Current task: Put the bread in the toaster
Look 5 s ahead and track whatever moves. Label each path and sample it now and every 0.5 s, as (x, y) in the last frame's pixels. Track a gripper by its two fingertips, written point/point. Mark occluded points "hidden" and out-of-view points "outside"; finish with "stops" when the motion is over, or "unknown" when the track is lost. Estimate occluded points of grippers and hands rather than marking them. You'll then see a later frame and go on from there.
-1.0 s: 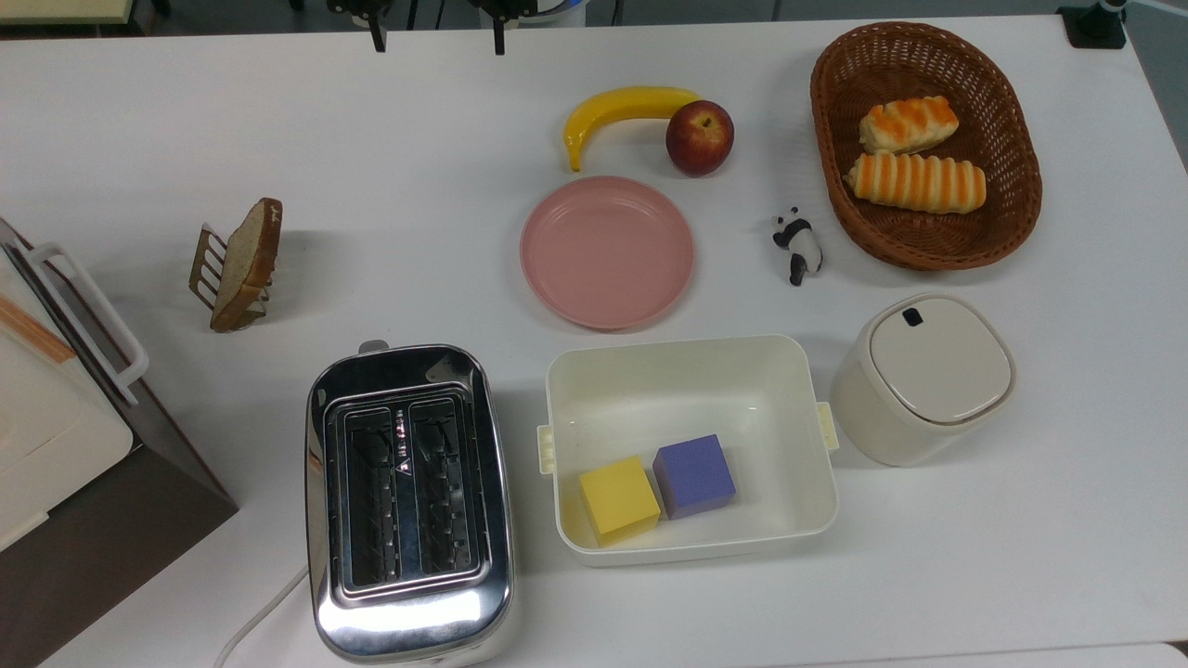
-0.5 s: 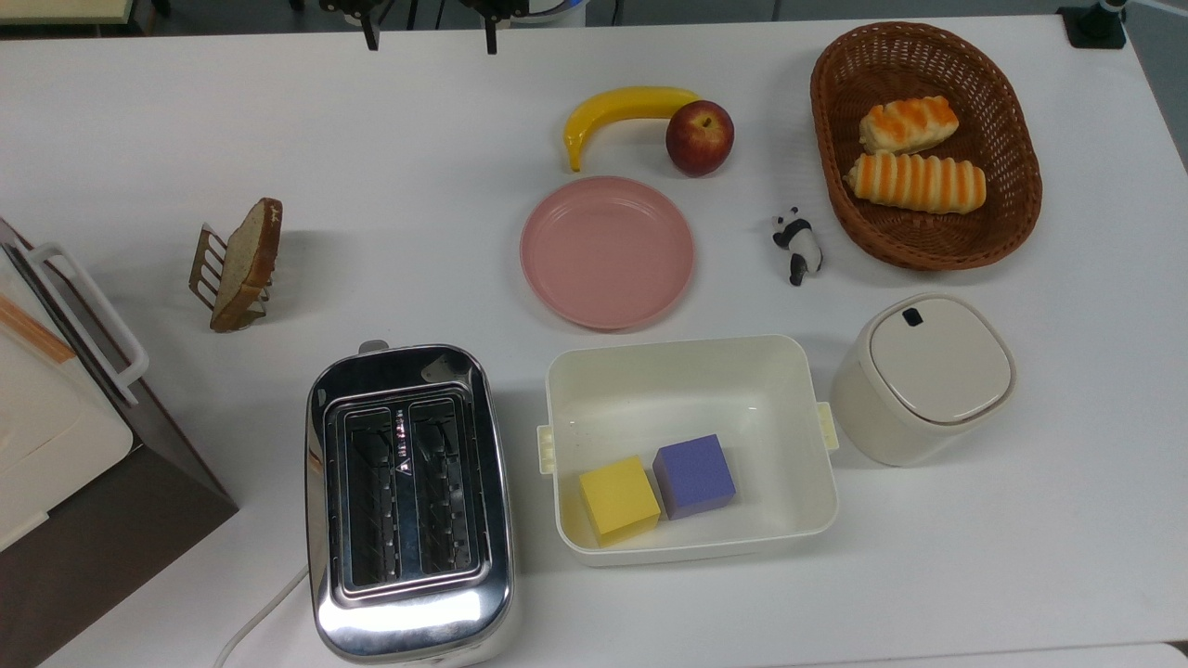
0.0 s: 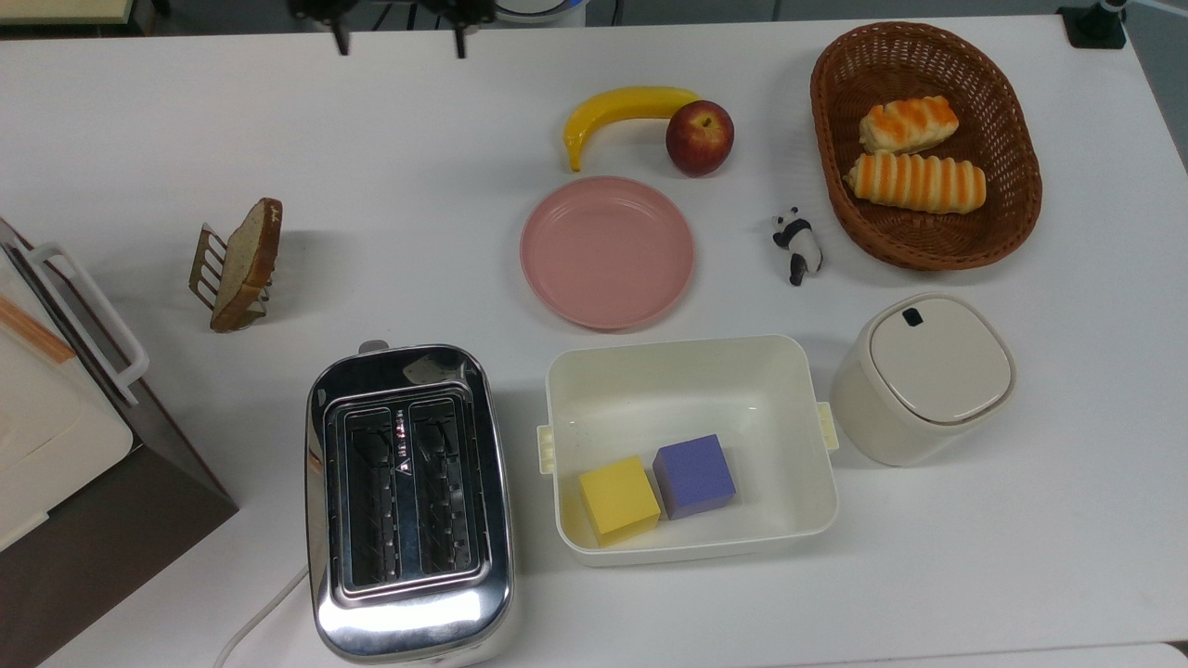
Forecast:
slice of bread: (247, 265) (247, 265) (247, 265) (244, 265) (228, 264) (200, 262) (215, 251) (271, 265) (366, 351) (419, 403) (437, 433)
gripper: (347, 47)/(454, 50) (275, 92)/(380, 97) (227, 165)/(325, 174) (232, 223)/(300, 228) (230, 221)/(240, 221) (197, 209)/(208, 210) (208, 181)/(220, 183) (269, 182)/(284, 182) (364, 263)/(378, 263) (419, 324)/(430, 323) (432, 349)/(451, 348)

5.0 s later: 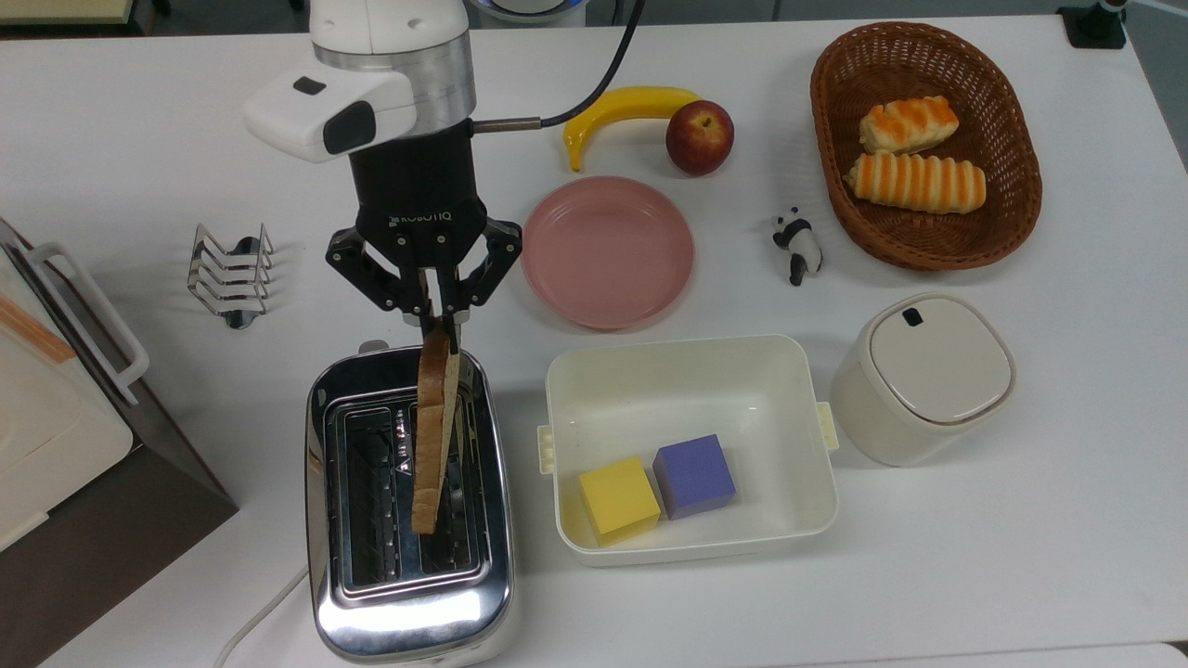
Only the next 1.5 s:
slice of bread: (436, 427) (449, 490) stops
gripper: (434, 348)/(449, 348) (390, 343)/(476, 339) (402, 251)/(517, 245) (466, 131)/(572, 125)

